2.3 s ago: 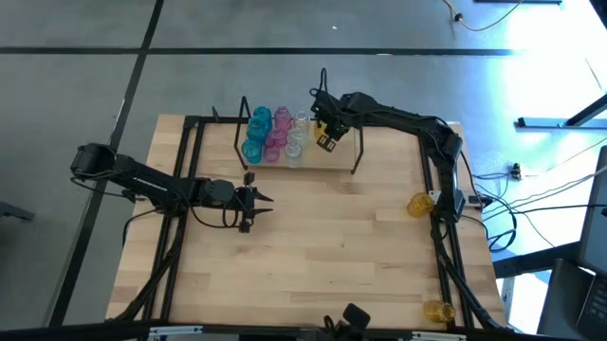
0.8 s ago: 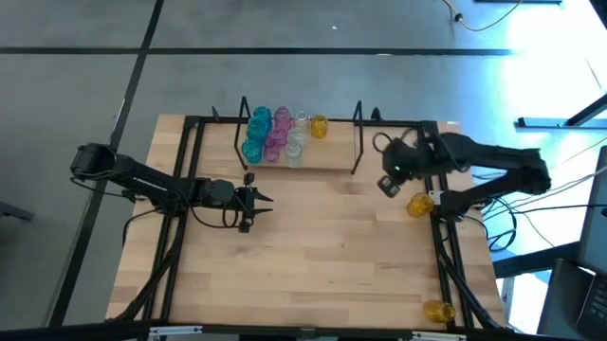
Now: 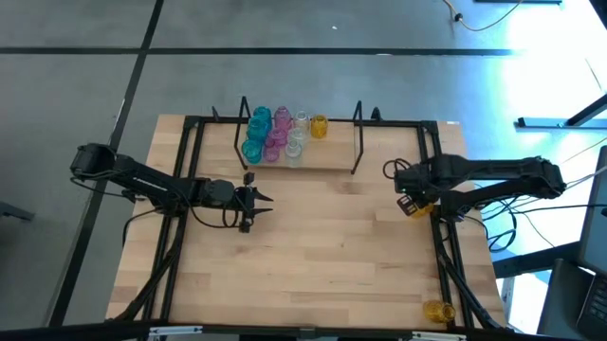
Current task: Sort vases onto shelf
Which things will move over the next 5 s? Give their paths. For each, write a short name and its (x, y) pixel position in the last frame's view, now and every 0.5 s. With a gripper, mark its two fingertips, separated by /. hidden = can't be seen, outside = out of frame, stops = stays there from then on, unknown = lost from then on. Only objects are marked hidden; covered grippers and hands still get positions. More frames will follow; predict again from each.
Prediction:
yellow glass vase: (420, 205) (420, 205) (420, 205) (421, 204) (420, 204) (399, 202) (357, 198) (330, 194) (319, 145) stops
robot's right gripper: (418, 202)/(423, 199) (419, 204)/(423, 201) (418, 204)/(422, 202) (420, 206)/(425, 203) (421, 206)/(424, 205) (404, 200)/(405, 199) (369, 196)/(369, 196) (336, 179)/(336, 179) (324, 148)/(324, 147) (324, 138)/(324, 138) (320, 140)/(321, 135)

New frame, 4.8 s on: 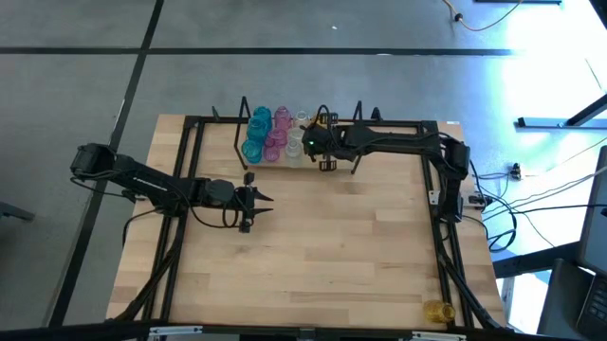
robot's left gripper: (274, 201)/(274, 209) (274, 201)/(274, 209) (274, 201)/(274, 209) (274, 210)/(273, 217) (272, 220)/(270, 227) (270, 229)/(268, 236) stops
robot's right gripper: (321, 139)/(321, 137) (320, 139)/(321, 132) (326, 159)/(327, 152) (366, 232)/(368, 223) (414, 279)/(420, 273) (428, 305)/(435, 301) (440, 308)/(449, 305) (438, 316)/(447, 312) (437, 316)/(444, 312) (436, 309)/(437, 309) (409, 284)/(409, 284)

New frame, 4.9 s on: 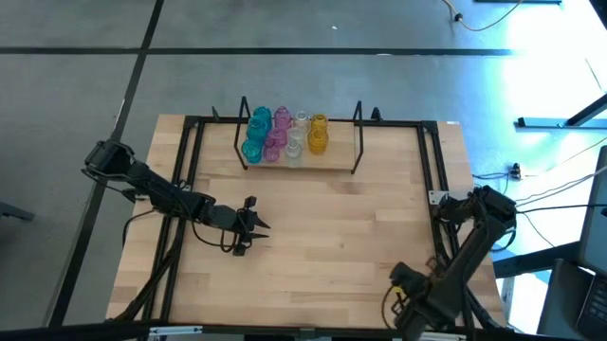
yellow glass vase: hidden (355, 232) hidden hidden (317, 155) stops
robot's left gripper: (271, 229)/(270, 236) (271, 229)/(270, 236) (271, 229)/(270, 236) (271, 227)/(270, 234) (272, 224)/(271, 232) (273, 221)/(272, 229) (273, 221)/(272, 229) (273, 221)/(272, 229) (273, 219)/(273, 226) (270, 213)/(270, 213) (255, 198)/(255, 198)
robot's right gripper: (416, 287)/(416, 287) (372, 248)/(372, 248) (343, 215)/(343, 215) (327, 173)/(327, 173) (326, 153)/(326, 153) (322, 154)/(322, 154) (320, 154)/(320, 152) (315, 151)/(316, 148) (317, 155)/(318, 152) (337, 182)/(337, 179) (361, 194)/(361, 194)

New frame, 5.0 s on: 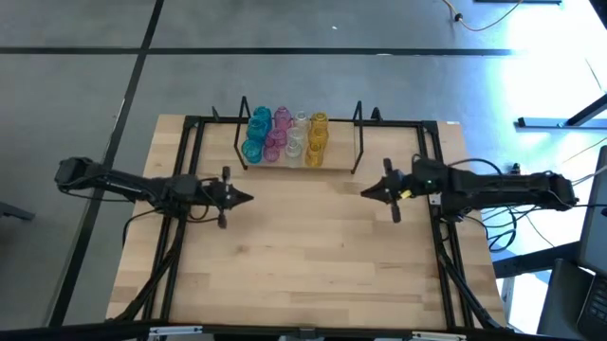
robot's left gripper: (255, 198)/(255, 198) (240, 170)/(240, 170) (243, 184)/(243, 184) (240, 189)/(240, 189) stops
robot's right gripper: (361, 194)/(361, 194) (373, 190)/(373, 190) (377, 190)/(377, 190) stops

